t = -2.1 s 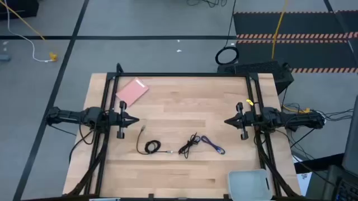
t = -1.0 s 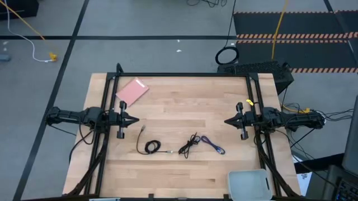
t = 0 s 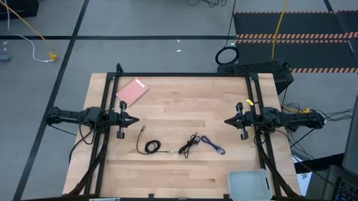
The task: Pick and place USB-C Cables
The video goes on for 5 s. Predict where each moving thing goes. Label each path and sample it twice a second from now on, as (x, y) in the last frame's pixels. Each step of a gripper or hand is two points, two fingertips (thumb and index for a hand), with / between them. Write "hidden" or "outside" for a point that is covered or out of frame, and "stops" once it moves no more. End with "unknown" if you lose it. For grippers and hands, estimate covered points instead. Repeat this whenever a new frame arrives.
robot's left gripper: (139, 120)/(139, 121) (139, 120)/(139, 121) (139, 120)/(139, 121) (133, 120)/(133, 121) (139, 121)/(138, 122) (159, 124)/(159, 125) (171, 130)/(170, 131) (176, 131)/(175, 138) (188, 131)/(187, 140) (191, 135)/(191, 145) (188, 133)/(189, 145)

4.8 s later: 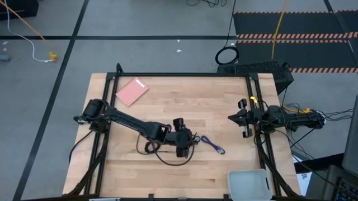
black bundled cable: (190, 145) (190, 145) (190, 145) (190, 145) (191, 147) (192, 144) (202, 141) (205, 150) stops
robot's left gripper: (190, 131)/(191, 141) (184, 138)/(186, 150) (185, 143)/(188, 152) (186, 144)/(187, 152) (185, 145)/(185, 148) (186, 144)/(186, 144) (193, 142)/(193, 143) (196, 148)/(196, 149) (196, 147)/(196, 148) (196, 146)/(196, 147) (197, 145)/(196, 149)
robot's right gripper: (228, 118)/(228, 118) (227, 119)/(227, 119) (225, 118)/(225, 118) (225, 117)/(225, 117) (225, 117)/(225, 117) (227, 116)/(227, 116) (223, 120)/(223, 120) (219, 136)/(219, 135) (211, 146)/(210, 138) (210, 145)/(209, 141) (210, 143)/(210, 143)

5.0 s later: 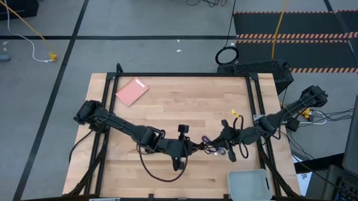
black bundled cable: (205, 147) (210, 152) (231, 171) (245, 178) stops
robot's left gripper: (197, 145)/(196, 149) (196, 151)/(195, 161) (191, 149)/(190, 159) (189, 149)/(188, 159) (189, 149)/(188, 159) (190, 149)/(189, 158) (190, 146)/(190, 155) (193, 146)/(192, 156) (192, 145)/(190, 155) (188, 144)/(187, 153) (182, 141)/(181, 150)
robot's right gripper: (210, 143)/(210, 143) (219, 149)/(219, 149) (238, 168)/(238, 168) (250, 174)/(250, 174) (248, 179)/(248, 179) (250, 183)/(249, 179) (260, 185)/(260, 179) (231, 162)/(231, 158) (213, 144)/(214, 139) (210, 145)/(211, 141) (209, 146)/(210, 141)

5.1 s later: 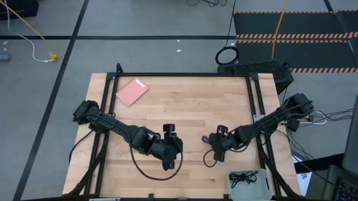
purple bundled cable: (214, 145) (214, 145) (214, 145) (215, 146) (217, 147) (220, 156) (235, 175) (246, 187) (245, 185) (245, 188) (245, 192)
robot's left gripper: (181, 140)/(181, 149) (182, 135)/(182, 144) (184, 134)/(184, 143) (185, 134)/(185, 143) (185, 135)/(185, 144) (184, 137)/(184, 146) (174, 152)/(173, 161) (169, 158)/(168, 167) (160, 150)/(160, 159) (144, 142)/(147, 149) (134, 135)/(139, 140)
robot's right gripper: (210, 146)/(211, 142) (211, 149)/(212, 142) (215, 148)/(216, 142) (217, 145)/(218, 144) (217, 147)/(217, 147) (221, 156)/(221, 155) (243, 179)/(242, 179) (255, 191)/(255, 190) (252, 187)/(252, 184) (253, 188)/(253, 184) (249, 185)/(249, 182)

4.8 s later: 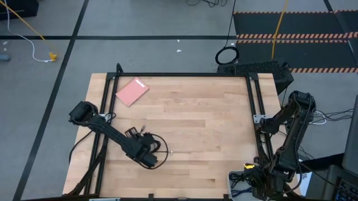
black coiled cable: (152, 146) (152, 146) (152, 146) (152, 146) (152, 146) (151, 147) (151, 149) (147, 147) (144, 146) (148, 147) (165, 145)
robot's left gripper: (139, 137)/(142, 144) (132, 133)/(136, 138) (136, 134)/(142, 141) (141, 136)/(144, 140) (143, 139)/(149, 146) (144, 140)/(149, 145) (150, 146)/(151, 148) (136, 134)/(144, 143) (133, 134)/(143, 142) (141, 138)/(144, 143) (151, 141)/(152, 142)
robot's right gripper: (250, 186)/(250, 182) (248, 185)/(249, 182) (247, 185)/(248, 181) (247, 185)/(248, 181) (247, 184)/(247, 181) (247, 185)/(247, 181) (247, 185)/(247, 181) (246, 184)/(246, 180) (246, 184)/(246, 181) (246, 184)/(246, 181) (242, 190)/(241, 186)

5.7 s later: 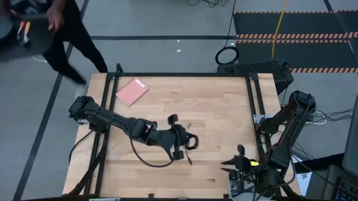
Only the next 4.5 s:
black coiled cable: (190, 143) (199, 154) (208, 164) (213, 169) (211, 170) (211, 170) (210, 169) (217, 168) (229, 173) (234, 176)
human hand: (50, 29)/(55, 31) (19, 94)/(26, 96) (1, 133)/(8, 135) outside outside outside outside outside outside outside
robot's left gripper: (192, 134)/(192, 136) (207, 146)/(206, 148) (217, 161)/(216, 162) (222, 167)/(221, 168) (220, 166)/(219, 167) (219, 166)/(218, 168) (219, 163)/(216, 167) (195, 134)/(194, 146) (173, 148)/(172, 156) (168, 150)/(167, 157)
robot's right gripper: (221, 169)/(222, 165) (227, 173)/(227, 168) (236, 159)/(235, 155) (232, 165)/(230, 159) (219, 171)/(216, 161) (215, 173)/(213, 166) (215, 169)/(214, 168) (222, 165)/(222, 165) (237, 169)/(237, 168) (240, 176)/(240, 175)

